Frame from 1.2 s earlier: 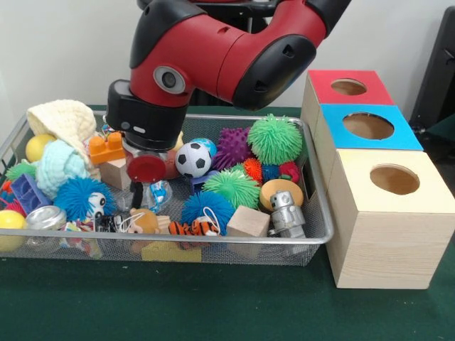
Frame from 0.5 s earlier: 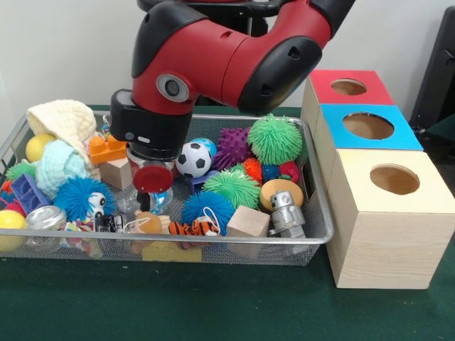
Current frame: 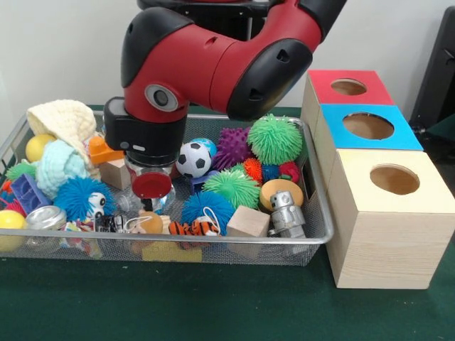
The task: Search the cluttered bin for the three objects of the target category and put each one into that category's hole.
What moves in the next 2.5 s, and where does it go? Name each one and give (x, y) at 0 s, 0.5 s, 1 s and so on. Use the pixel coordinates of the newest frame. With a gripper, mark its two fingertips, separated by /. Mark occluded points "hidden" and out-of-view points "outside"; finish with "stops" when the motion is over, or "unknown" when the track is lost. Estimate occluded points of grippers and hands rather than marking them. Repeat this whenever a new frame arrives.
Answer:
gripper: (148, 205)/(150, 222) (145, 203)/(147, 220) (131, 183)/(134, 201) (124, 153)/(127, 172) (117, 124)/(120, 142) (123, 105)/(126, 123)

